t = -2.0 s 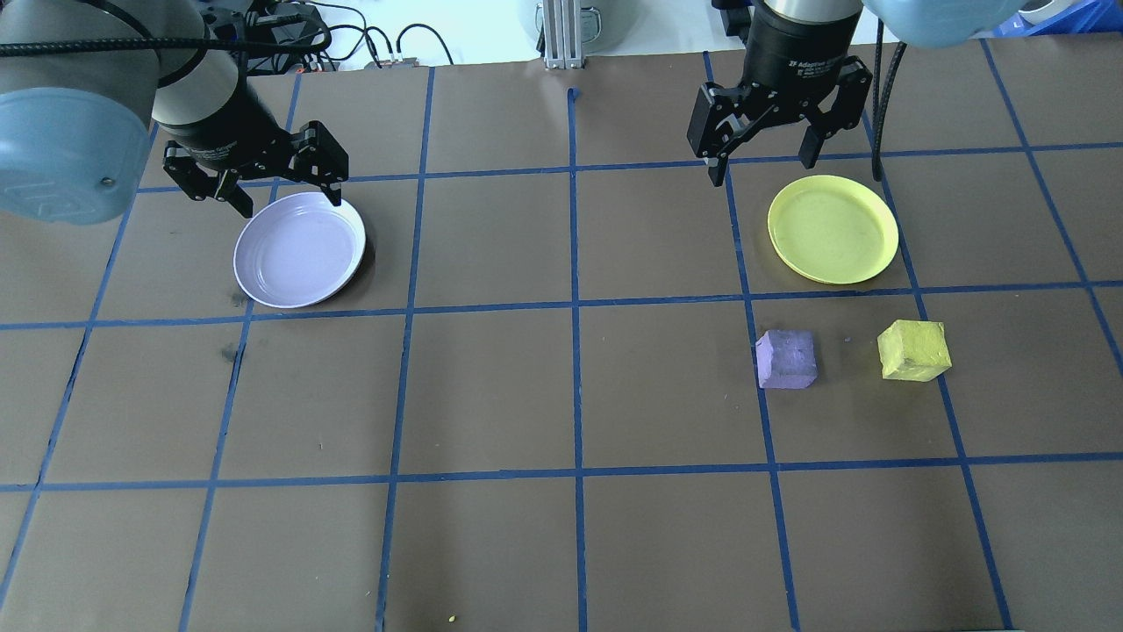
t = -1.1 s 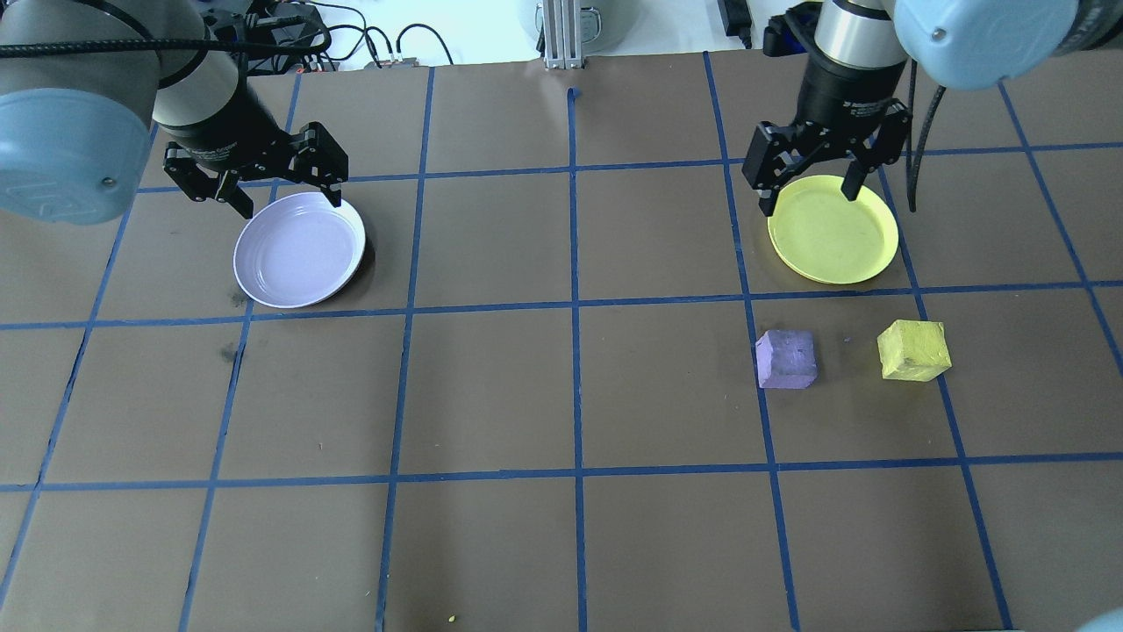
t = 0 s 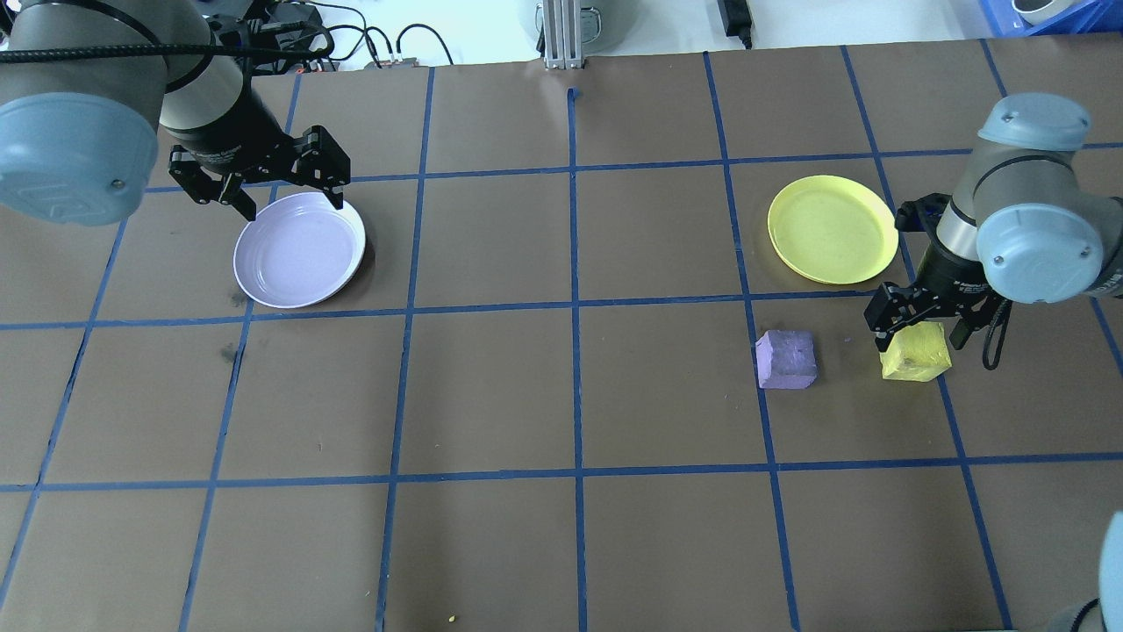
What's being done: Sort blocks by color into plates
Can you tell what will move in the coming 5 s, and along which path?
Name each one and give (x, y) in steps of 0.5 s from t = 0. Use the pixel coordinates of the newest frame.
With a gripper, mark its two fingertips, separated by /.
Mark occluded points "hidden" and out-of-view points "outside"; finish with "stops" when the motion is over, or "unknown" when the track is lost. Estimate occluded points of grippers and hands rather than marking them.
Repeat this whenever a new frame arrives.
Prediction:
yellow block: (914, 349) (916, 350) (916, 314) (858, 232) (837, 223) (833, 226) (833, 226) hidden hidden hidden hidden
purple block: (786, 360) (786, 360) (786, 360) (786, 360) (786, 360) (786, 360) (786, 360) (786, 360) (786, 360) (780, 360) (760, 334)
right gripper: (883, 348)/(956, 346) (883, 354)/(953, 348) (894, 321)/(951, 310) (840, 241)/(889, 224) (807, 227)/(870, 217) (760, 263)/(832, 257) (740, 296)/(813, 291) (745, 324)/(819, 322) (750, 349)/(824, 347) (755, 361)/(812, 357) (742, 336)/(790, 330)

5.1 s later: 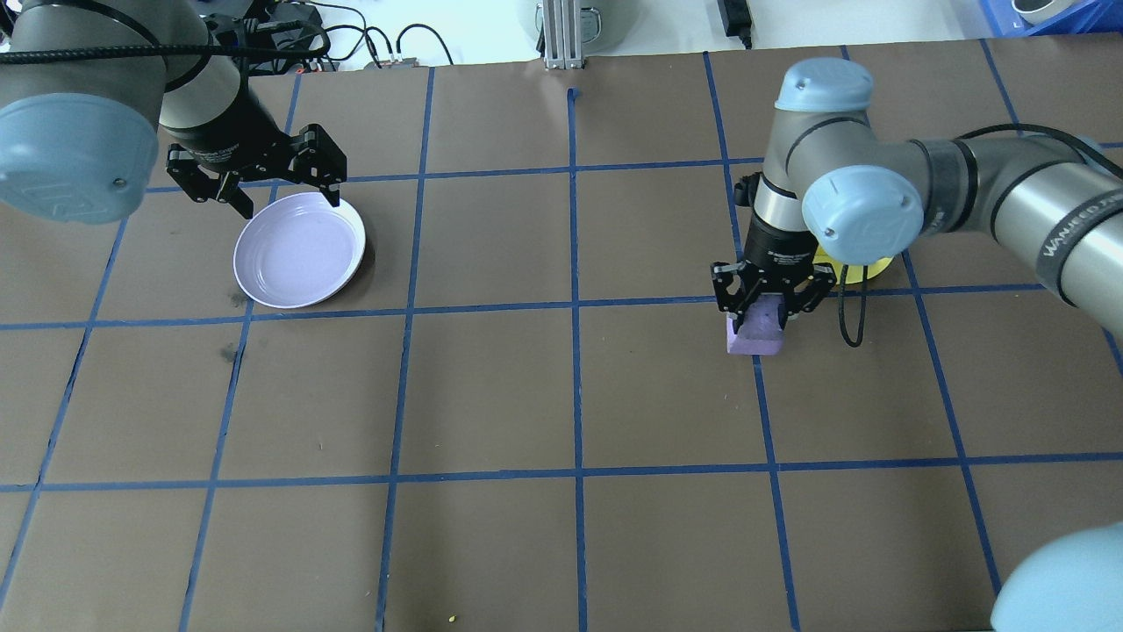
purple block: (755, 325) (625, 328) (533, 366) (530, 379) (530, 381) (530, 381) (530, 381) (530, 381) (530, 381) (530, 380) (489, 346)
left gripper: (249, 216)/(337, 204) (248, 217)/(336, 204) (244, 213)/(332, 201) (248, 218)/(336, 208) (297, 231)/(382, 219) (417, 286)/(499, 280) (448, 317)/(528, 314) (472, 353)/(549, 355) (488, 369)/(561, 374) (503, 370)/(556, 374) (465, 337)/(511, 341)
right gripper: (737, 327)/(784, 321) (604, 327)/(649, 327) (510, 366)/(557, 364) (494, 352)/(565, 347) (590, 287)/(664, 271) (715, 216)/(799, 197) (744, 212)/(836, 191) (767, 220)/(869, 197) (780, 223)/(886, 197) (786, 190)/(893, 164) (785, 190)/(890, 164)

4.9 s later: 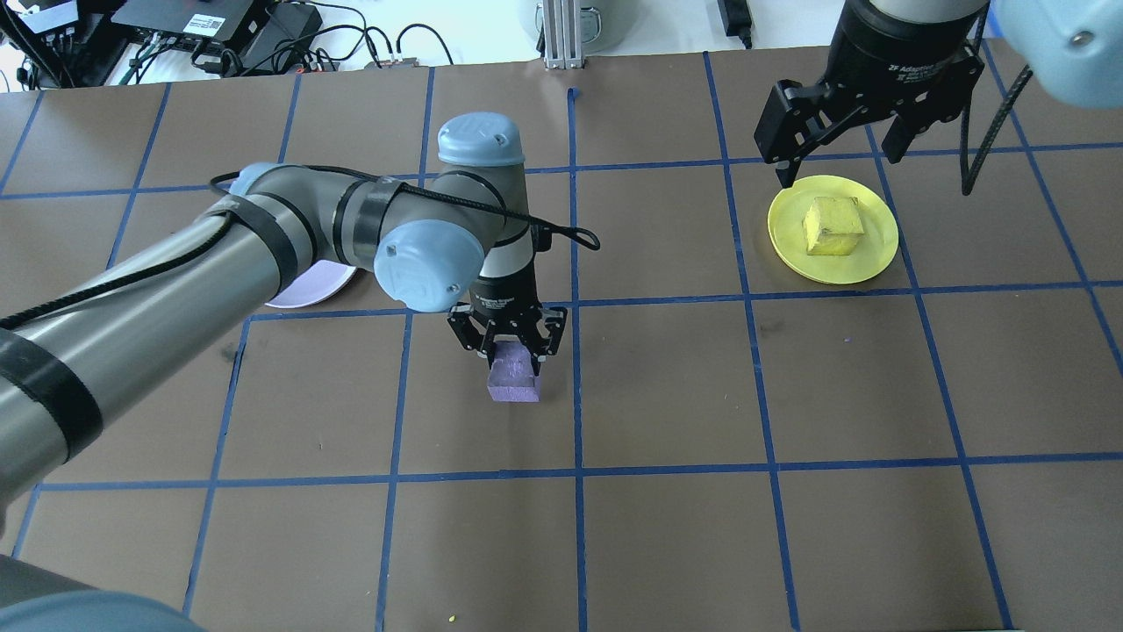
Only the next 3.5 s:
purple block: (514, 372) (409, 267) (294, 219) (276, 215) (283, 230) stops
left gripper: (491, 363)/(537, 367) (383, 255)/(430, 260) (267, 209)/(313, 214) (245, 205)/(290, 213) (238, 218)/(300, 220) (227, 204)/(298, 201) (226, 166)/(312, 157) (246, 157)/(338, 147)

